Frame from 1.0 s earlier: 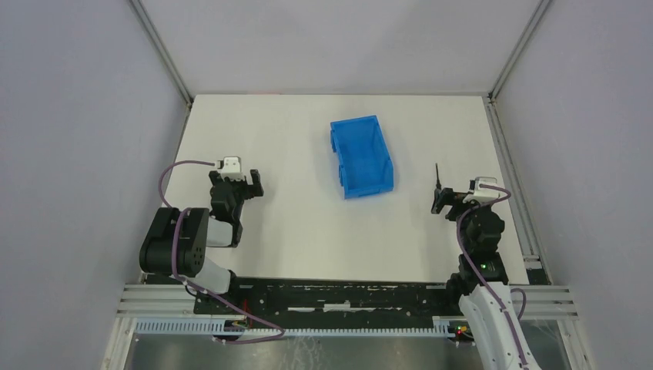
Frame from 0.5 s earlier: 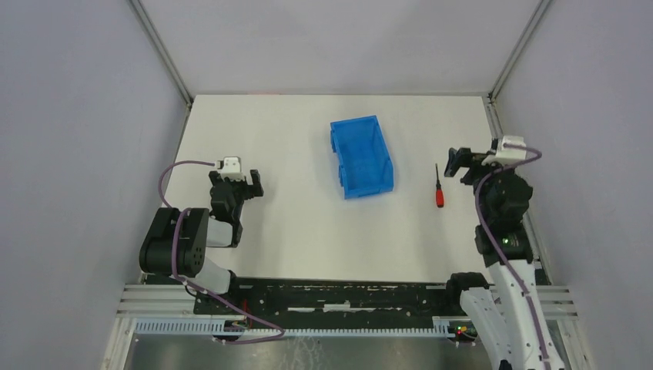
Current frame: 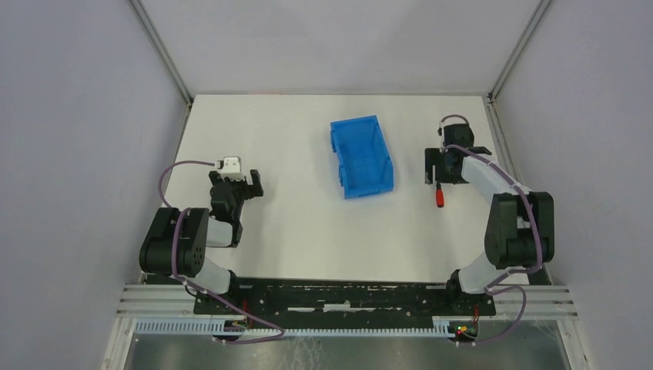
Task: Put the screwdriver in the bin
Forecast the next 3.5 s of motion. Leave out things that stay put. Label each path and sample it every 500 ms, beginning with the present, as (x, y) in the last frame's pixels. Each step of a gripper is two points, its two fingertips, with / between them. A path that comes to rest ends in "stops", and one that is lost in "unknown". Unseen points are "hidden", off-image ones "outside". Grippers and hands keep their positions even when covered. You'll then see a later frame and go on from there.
red-handled screwdriver: (439, 187) (440, 172) (445, 127) (357, 140) (356, 167) stops
right gripper: (428, 183)/(450, 183) (436, 179)/(445, 179) (442, 134)/(450, 134) (356, 147)/(365, 145) (357, 176)/(365, 173) (349, 165)/(369, 160) (398, 160)/(421, 161) (415, 216)/(460, 215)

